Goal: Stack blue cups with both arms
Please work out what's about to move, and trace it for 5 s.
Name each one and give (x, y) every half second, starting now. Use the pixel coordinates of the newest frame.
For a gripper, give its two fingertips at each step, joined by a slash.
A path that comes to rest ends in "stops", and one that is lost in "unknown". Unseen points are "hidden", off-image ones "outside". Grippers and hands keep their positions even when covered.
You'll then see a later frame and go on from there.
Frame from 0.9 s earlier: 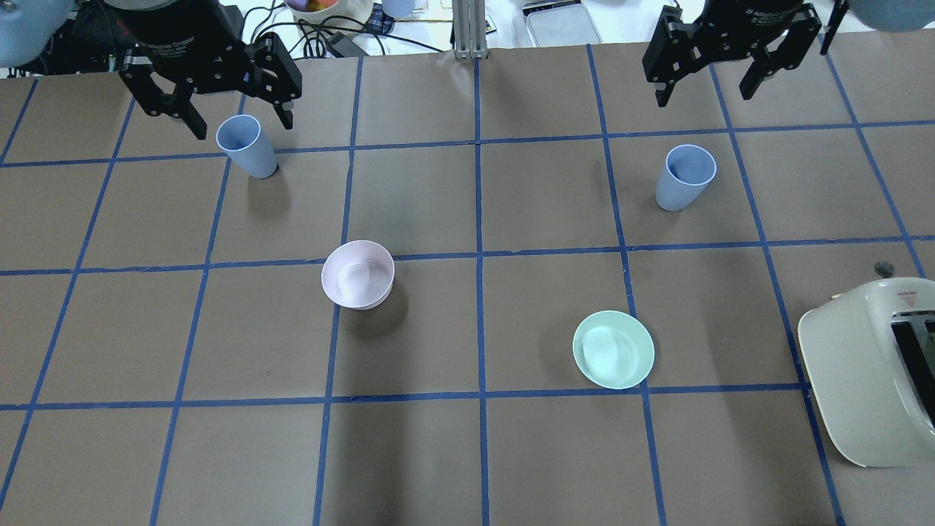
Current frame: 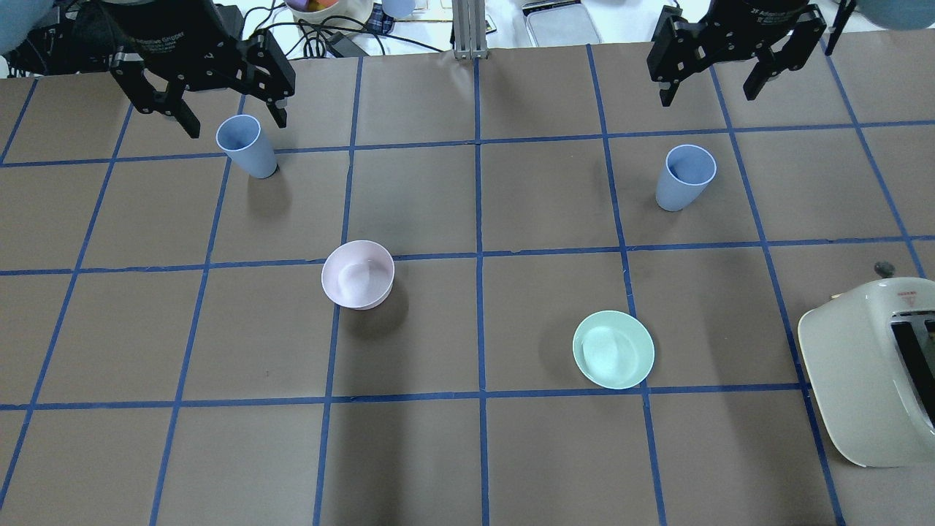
blue cup: (248, 146) (248, 146) (248, 146) (249, 146) (264, 143) (328, 132) (439, 163) (466, 203) (481, 225) stops
blue cup: (685, 177) (685, 177) (685, 177) (685, 177) (685, 177) (685, 177) (685, 177) (685, 177) (684, 166) (668, 147) (605, 144)
robot's left gripper: (202, 133)/(281, 123) (218, 105)/(285, 97) (230, 126)/(282, 121) (251, 145)/(286, 141) (270, 138)/(272, 138) (351, 127)/(354, 127) (473, 159)/(476, 159) (503, 213)/(505, 212) (493, 224)/(503, 223) (442, 207)/(497, 198) (335, 165)/(406, 158)
robot's right gripper: (666, 100)/(743, 95) (669, 100)/(746, 95) (676, 100)/(752, 95) (715, 89)/(785, 90) (717, 108)/(777, 111) (701, 141)/(753, 144) (695, 159)/(746, 162) (696, 166)/(724, 168) (710, 159)/(712, 159) (697, 140)/(699, 140) (619, 138)/(622, 138)

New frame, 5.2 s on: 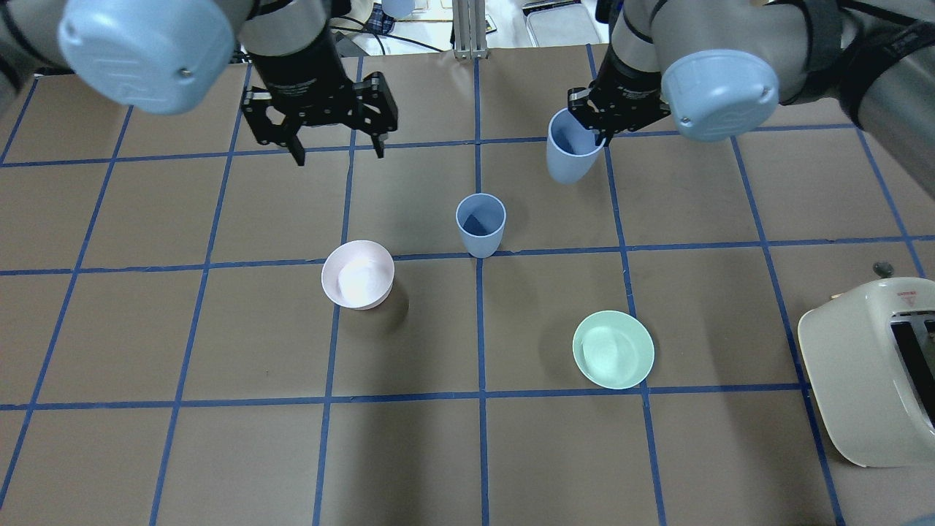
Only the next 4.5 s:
blue cup: (574, 145) (494, 176) (488, 182) (483, 186) (482, 191) (482, 206) stops
robot's left gripper: (284, 164)/(356, 157) (255, 173)/(326, 165) (253, 171)/(324, 163) (252, 170)/(324, 162) (252, 170)/(324, 162) (251, 170)/(323, 162) (251, 170)/(323, 162) (252, 171)/(324, 163) (251, 175)/(323, 168) (241, 181)/(315, 175)
robot's right gripper: (582, 145)/(584, 145) (520, 172)/(523, 172) (512, 179)/(515, 180) (510, 183)/(512, 183) (508, 189)/(511, 189) (505, 194)/(519, 196) (544, 130)/(605, 134) (662, 94)/(735, 93) (670, 102)/(746, 102) (671, 99)/(747, 99)

